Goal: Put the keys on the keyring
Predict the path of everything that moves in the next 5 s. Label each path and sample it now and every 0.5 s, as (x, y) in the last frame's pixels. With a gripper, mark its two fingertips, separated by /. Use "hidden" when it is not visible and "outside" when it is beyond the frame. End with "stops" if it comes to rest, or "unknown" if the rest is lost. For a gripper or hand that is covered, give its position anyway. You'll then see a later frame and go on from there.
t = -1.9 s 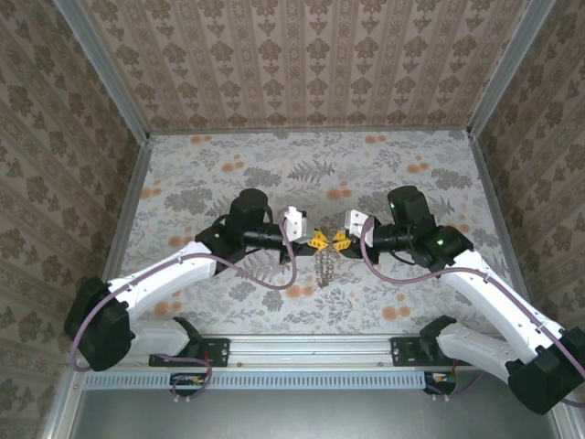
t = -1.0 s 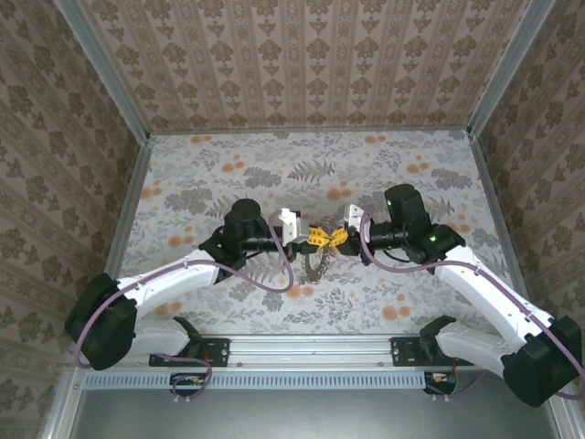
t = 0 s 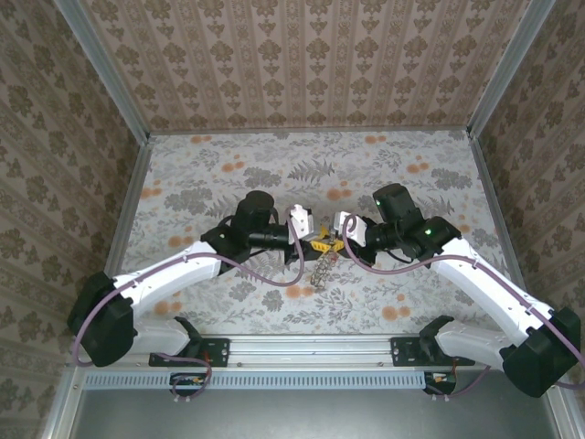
robot's right gripper: (333, 248)/(333, 247) (333, 248)/(333, 247) (338, 250)/(339, 242) (338, 251)/(340, 240) (335, 261)/(336, 248) (330, 256)/(333, 242) (330, 246)/(330, 245) (337, 243)/(338, 242) (339, 245)/(339, 243) (335, 243)/(335, 242) (339, 238)/(339, 237)

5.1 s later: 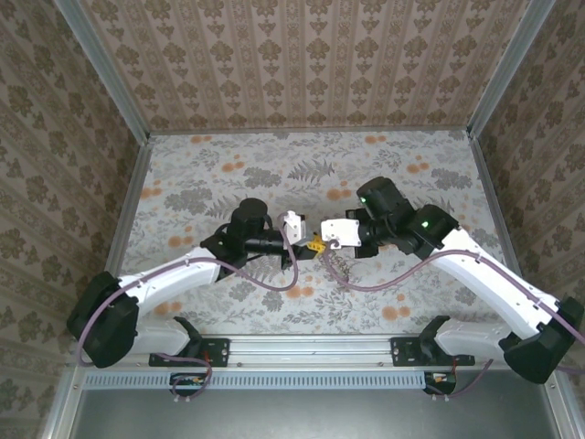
metal disc with keyrings: (333, 254) (338, 246) (329, 241) (311, 237) (293, 233) (280, 241) (308, 242) stops
robot's left gripper: (326, 248)/(326, 248) (329, 250)/(329, 250) (314, 226)/(318, 240) (236, 208)/(264, 219) (192, 226)/(224, 221) (189, 225)/(221, 219) (189, 232)/(220, 226) (179, 213)/(214, 215) (190, 223)/(222, 229) (180, 205)/(212, 208) (179, 206)/(211, 208)
robot's right gripper: (338, 237)/(338, 236) (341, 232)/(340, 231) (344, 215)/(343, 214) (341, 194)/(340, 193) (293, 208)/(292, 208) (303, 218)/(303, 217) (349, 243)/(349, 238) (363, 208)/(381, 183) (392, 228)/(425, 222) (389, 211)/(420, 209) (389, 200)/(420, 199)

